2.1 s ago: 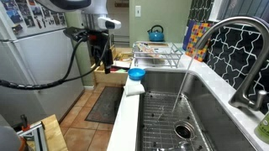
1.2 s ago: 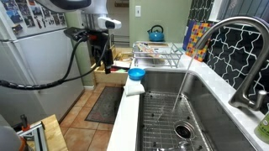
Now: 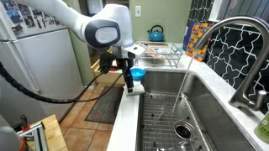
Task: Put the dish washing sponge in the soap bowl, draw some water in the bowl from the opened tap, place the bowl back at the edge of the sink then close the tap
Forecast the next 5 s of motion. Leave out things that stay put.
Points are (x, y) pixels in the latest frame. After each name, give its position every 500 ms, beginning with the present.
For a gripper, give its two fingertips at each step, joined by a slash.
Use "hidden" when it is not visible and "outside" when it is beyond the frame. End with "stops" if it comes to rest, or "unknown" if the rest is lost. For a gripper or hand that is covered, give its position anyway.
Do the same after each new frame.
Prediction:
white dish sponge: (134, 89) (134, 89) (134, 88) (133, 87) (129, 83) (130, 65) (134, 65) (136, 70) stops
gripper: (130, 92)/(127, 82) (131, 95)/(128, 85) (129, 94)/(127, 89) (127, 90)/(127, 90) (123, 86)/(122, 85) (124, 68)/(124, 68) (130, 69)/(130, 69) (134, 73)/(134, 73) (136, 74)/(134, 72) (140, 73)/(134, 67) (140, 80)/(134, 73)

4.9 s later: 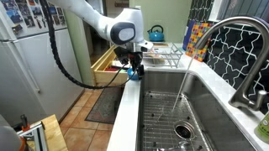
white dish sponge: (137, 70) (139, 70) (140, 70) (141, 70) (141, 70) (140, 70) (142, 67) (145, 65) (147, 63) (154, 66) (160, 69)
small blue bowl: (136, 74) (136, 74) (137, 73) (137, 73) (137, 73) (137, 73) (139, 71) (140, 69) (143, 67) (149, 70) (155, 73)
gripper: (140, 79)/(134, 72) (136, 81)/(134, 77) (135, 79)/(134, 78) (136, 79)/(134, 73) (136, 76)/(133, 67) (135, 77)/(133, 73) (134, 77)/(134, 76) (137, 75)/(137, 74) (143, 73)/(143, 73) (143, 74)/(143, 73) (155, 77)/(155, 77)

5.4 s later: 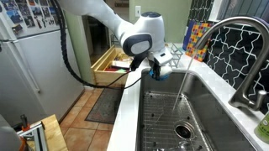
white dish sponge: (164, 71) (169, 75) (173, 79) (178, 85) (182, 88) (183, 88) (183, 89) (183, 91) (190, 97) (197, 102) (198, 101)
small blue bowl: (159, 75) (164, 78) (169, 82) (174, 88) (178, 90) (179, 90) (179, 92) (179, 93) (185, 101) (191, 107) (192, 107)
gripper: (158, 80)/(158, 80) (162, 83)/(162, 82) (164, 86)/(164, 85) (168, 93)/(169, 92) (172, 94)/(172, 93) (173, 93)/(173, 93) (173, 94)/(174, 94) (172, 96)/(172, 95) (177, 102)/(177, 102) (189, 111)/(189, 111) (192, 111)/(192, 111)

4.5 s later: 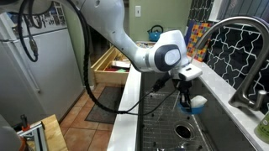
white dish sponge: (197, 102) (197, 101) (195, 99) (187, 100) (183, 99) (169, 87) (151, 74) (138, 70) (133, 72) stops
small blue bowl: (191, 107) (192, 107) (193, 107) (194, 107) (189, 107) (171, 94) (153, 81) (139, 76) (134, 78) stops
gripper: (189, 112)/(189, 111) (192, 111)/(192, 111) (194, 111)/(194, 110) (195, 111)/(195, 111) (188, 111)/(188, 111) (169, 99)/(169, 98) (150, 83)/(150, 82) (139, 82)/(139, 82) (136, 83)/(136, 82) (139, 85)/(136, 79) (151, 78)/(147, 66)

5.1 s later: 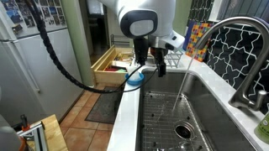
gripper: (160, 77)/(156, 64) (179, 79)/(175, 65) (217, 83)/(208, 68) (259, 92)/(241, 78) outside/(248, 82) (263, 97)/(242, 84) (260, 94)/(239, 81) (251, 91)/(232, 79) (224, 93)/(213, 82) (191, 96)/(188, 86) (185, 87)/(182, 77)

